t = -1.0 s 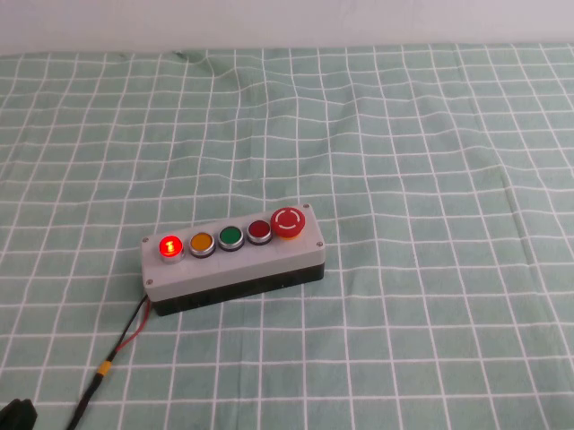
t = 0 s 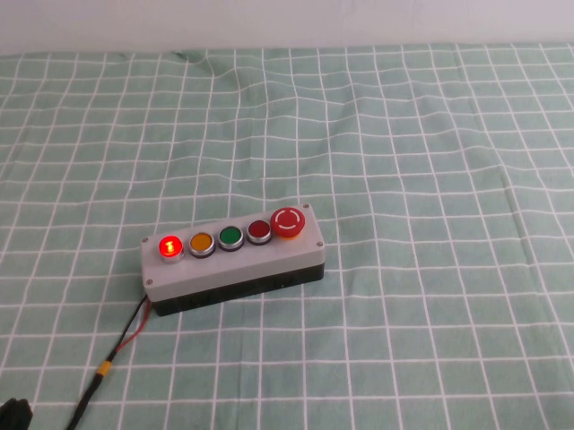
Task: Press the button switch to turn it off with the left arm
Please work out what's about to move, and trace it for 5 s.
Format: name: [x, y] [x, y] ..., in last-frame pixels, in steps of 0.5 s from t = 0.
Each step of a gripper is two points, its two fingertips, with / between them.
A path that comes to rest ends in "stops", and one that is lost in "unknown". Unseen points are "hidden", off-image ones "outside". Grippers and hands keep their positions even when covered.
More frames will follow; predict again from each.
robot's left gripper: [22, 413]/[22, 413] outside outside outside outside outside [107, 180]/[107, 180] [164, 232]/[164, 232] [179, 239]/[179, 239] [121, 114]/[121, 114] outside

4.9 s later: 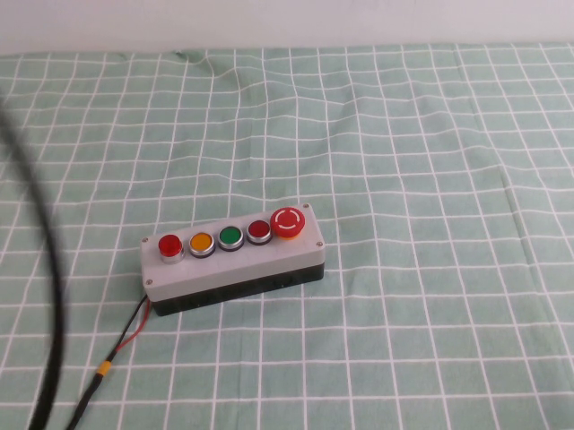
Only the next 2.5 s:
robot's left gripper: outside outside outside outside outside [6, 414]/[6, 414]

